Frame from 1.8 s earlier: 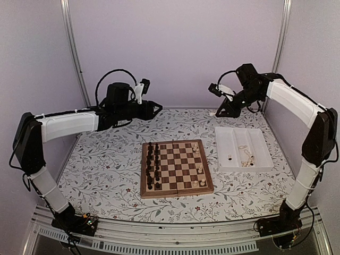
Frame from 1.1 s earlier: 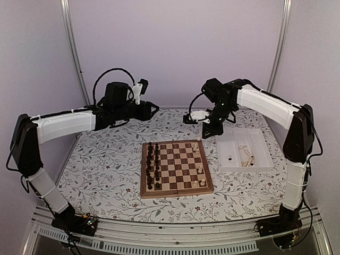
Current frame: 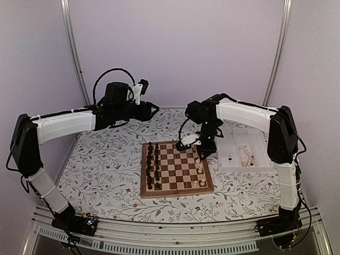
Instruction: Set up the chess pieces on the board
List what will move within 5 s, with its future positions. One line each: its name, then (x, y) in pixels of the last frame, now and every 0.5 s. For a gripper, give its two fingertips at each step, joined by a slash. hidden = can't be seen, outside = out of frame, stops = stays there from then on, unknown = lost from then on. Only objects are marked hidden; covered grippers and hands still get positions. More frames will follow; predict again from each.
robot's left gripper: (150, 108)/(158, 109) (151, 108)/(159, 110) (151, 108)/(159, 110) (152, 109)/(160, 110) (152, 109)/(160, 111) (153, 110)/(161, 112) (153, 110)/(161, 112) (154, 112)/(162, 114) (155, 112)/(162, 114) (155, 111)/(162, 113) (157, 111)/(164, 112)
robot's right gripper: (202, 159)/(202, 157) (203, 159)/(202, 157) (203, 159)/(203, 157) (202, 159)/(202, 156) (202, 157)/(202, 155) (202, 158)/(202, 154) (201, 158)/(201, 155) (201, 158)/(201, 156) (201, 159)/(201, 155) (204, 159)/(204, 151) (230, 146)/(232, 139)

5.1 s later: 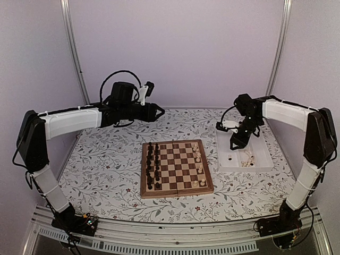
cream pawn: (230, 157) (230, 157) (230, 157) (230, 157) (230, 157) (222, 139) (216, 130) (213, 132) (206, 136) (197, 140) hidden
robot's left gripper: (157, 111)/(164, 112) (155, 114)/(163, 114) (155, 116)/(163, 116) (155, 116)/(163, 116) (155, 116)/(163, 116) (173, 118)/(179, 118) (199, 127)/(203, 125) (208, 133)/(211, 131) (209, 133)/(210, 133) (191, 144)/(192, 145) (191, 169)/(192, 170)
robot's right gripper: (231, 149)/(234, 143) (226, 152)/(230, 148) (228, 156)/(232, 151) (229, 160)/(233, 155) (230, 159)/(232, 157) (223, 137)/(224, 135) (211, 137)/(211, 135) (210, 137)/(210, 134) (210, 139)/(211, 134) (232, 149)/(237, 141) (234, 151)/(239, 142)

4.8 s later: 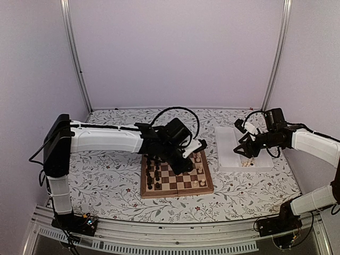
robot's left gripper: (190, 168)/(191, 169) (194, 166)/(195, 168) (194, 174)/(195, 175) (195, 174)/(196, 176) (195, 174)/(197, 178) (193, 166)/(196, 172) (191, 146)/(196, 152) (188, 146)/(193, 151) stops
robot's right gripper: (234, 151)/(240, 142) (234, 152)/(239, 144) (234, 153)/(239, 145) (233, 154)/(238, 146) (233, 155)/(238, 147) (236, 146)/(240, 138) (237, 149)/(239, 139) (231, 167)/(230, 157) (221, 169)/(220, 161) (224, 164)/(225, 157) (231, 165)/(231, 157)

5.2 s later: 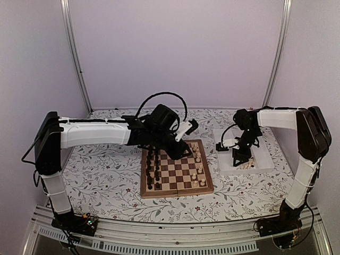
white plastic tray: (243, 151) (243, 153) (241, 154) (241, 154) (241, 154) (240, 155) (238, 156) (237, 157) (238, 157) (240, 157) (245, 157)
robot's left gripper: (186, 149)/(190, 154) (185, 149)/(190, 154) (185, 149)/(190, 154) (185, 149)/(190, 154) (185, 150)/(189, 154) (182, 151)/(186, 156) (180, 153)/(184, 157) (180, 153)/(184, 158) (180, 153)/(185, 158) (180, 154)/(184, 159) (178, 158)/(183, 163)
robot's right gripper: (235, 166)/(234, 157) (234, 174)/(232, 165) (224, 173)/(223, 166) (215, 170)/(215, 163) (220, 156)/(221, 153) (228, 170)/(228, 162) (216, 180)/(213, 171) (215, 174)/(215, 165) (223, 170)/(224, 162) (229, 169)/(230, 161) (236, 172)/(237, 164)

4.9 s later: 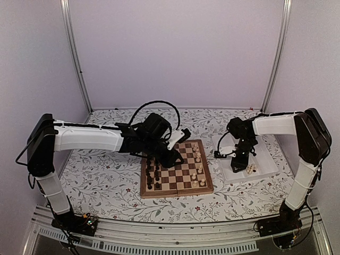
cream pawn: hidden hidden hidden hidden (196, 147) (181, 157) (178, 166) (177, 168) (179, 172) stops
robot's left gripper: (178, 157)/(183, 162) (177, 159)/(181, 164) (177, 158)/(181, 163) (180, 154)/(184, 158) (158, 126)/(164, 129) (145, 123)/(152, 126) (143, 128)/(149, 131) (144, 132)/(150, 135) (144, 133)/(150, 136) (147, 138)/(153, 141) (174, 163)/(179, 169)
robot's right gripper: (235, 171)/(237, 164) (241, 172)/(242, 166) (243, 171)/(243, 170) (221, 143)/(221, 142) (194, 151)/(194, 149) (180, 160)/(180, 158) (178, 168)/(178, 167) (177, 170)/(178, 169) (177, 172)/(177, 169) (182, 157)/(183, 151) (227, 127)/(231, 120)

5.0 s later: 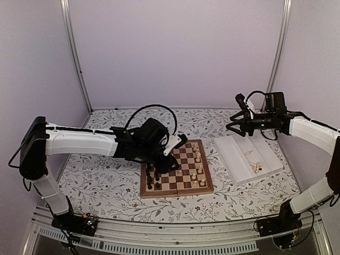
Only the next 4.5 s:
cream pawn: (180, 173) (180, 173) hidden (180, 173) hidden (181, 172) (188, 171) (192, 171) stops
robot's left gripper: (173, 162)/(178, 168) (177, 168)/(182, 174) (182, 170)/(185, 172) (186, 169)/(187, 170) (182, 169)/(186, 173) (183, 170)/(184, 171) (192, 167)/(193, 168) (195, 166)/(196, 167) (196, 169)/(197, 170) (195, 168)/(197, 170)
robot's right gripper: (226, 127)/(230, 120) (228, 129)/(231, 121) (228, 130)/(231, 122) (228, 131)/(231, 123) (228, 132)/(230, 125) (228, 133)/(230, 125) stops

